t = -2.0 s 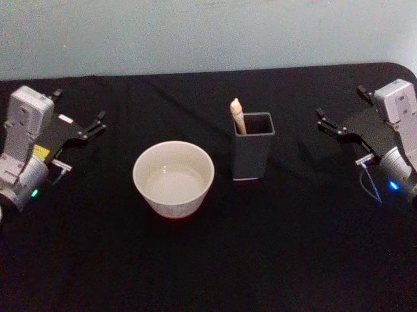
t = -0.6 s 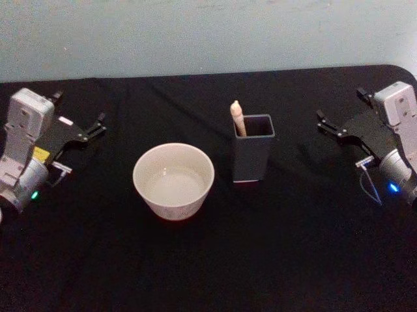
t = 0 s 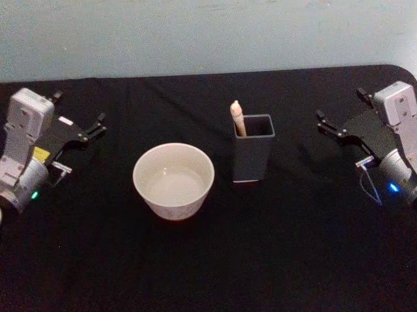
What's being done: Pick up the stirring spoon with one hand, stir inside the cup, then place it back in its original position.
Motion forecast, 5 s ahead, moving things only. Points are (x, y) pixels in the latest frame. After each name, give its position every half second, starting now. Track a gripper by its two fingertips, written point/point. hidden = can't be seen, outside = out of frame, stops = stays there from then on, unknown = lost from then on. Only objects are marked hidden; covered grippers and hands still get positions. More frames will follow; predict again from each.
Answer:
metal spoon with cream handle: (243, 133) (243, 133) (243, 133) (243, 133) (243, 133) (243, 133) (243, 133) (243, 133) (244, 133) (246, 131) (250, 114)
robot's right gripper: (321, 109)/(359, 88) (320, 109)/(358, 88) (303, 93)/(341, 71) (262, 116)/(294, 90) (232, 125)/(263, 100) (218, 118)/(249, 95) (217, 116)/(248, 93) (220, 113)/(243, 96) (229, 108)/(237, 101) (230, 107)/(237, 102) (239, 81)/(247, 76)

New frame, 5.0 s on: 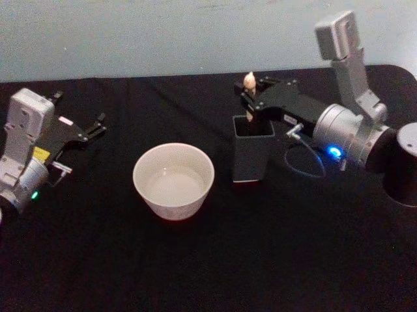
metal spoon with cream handle: (250, 114) (250, 73) (205, 86) (179, 129) (171, 143) (175, 145) (178, 151) (179, 162) (177, 166) (174, 158) (187, 153)
robot's right gripper: (239, 81)/(247, 76) (245, 33)/(253, 28) (195, 51)/(203, 45) (164, 102)/(172, 95) (160, 119)/(167, 112) (165, 119)/(172, 113) (177, 121)/(184, 114) (180, 134)/(187, 127) (165, 144)/(171, 136) (164, 129)/(171, 122) (181, 124)/(188, 117)

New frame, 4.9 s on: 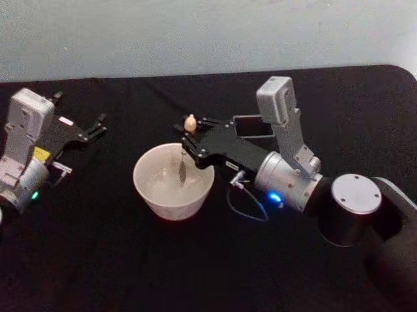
metal spoon with cream handle: (185, 151) (194, 162) (180, 168) (168, 166) (177, 148) (189, 149) (193, 160) (180, 169) (172, 159) (172, 150) (178, 145)
robot's right gripper: (177, 122)/(184, 116) (186, 136)/(193, 129) (174, 151)/(181, 143) (160, 142)/(166, 135) (169, 123)/(176, 116) (183, 124)/(190, 117) (188, 135)/(195, 128) (172, 146)/(179, 139) (160, 135)/(166, 128) (170, 121)/(177, 115) (180, 120)/(187, 113)

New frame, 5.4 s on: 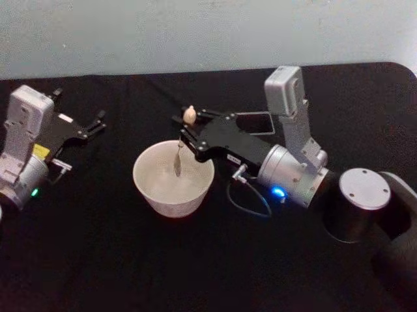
metal spoon with cream handle: (182, 141) (210, 102) (239, 74) (265, 90) (261, 108) (254, 130) (251, 140) (249, 142) (244, 143) stops
robot's right gripper: (176, 116)/(183, 109) (195, 66)/(203, 60) (245, 41)/(253, 35) (266, 62)/(275, 57) (260, 81)/(269, 76) (249, 105)/(257, 100) (246, 116)/(253, 111) (243, 117)/(255, 109) (235, 122)/(262, 103) (231, 124)/(264, 100) (252, 71)/(291, 52)

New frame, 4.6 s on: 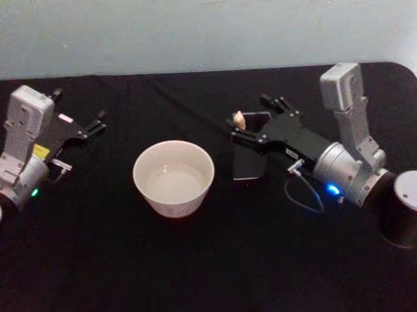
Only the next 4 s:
robot's right gripper: (229, 120)/(263, 96) (265, 63)/(306, 46) (285, 100)/(324, 87) (281, 116)/(319, 101) stops

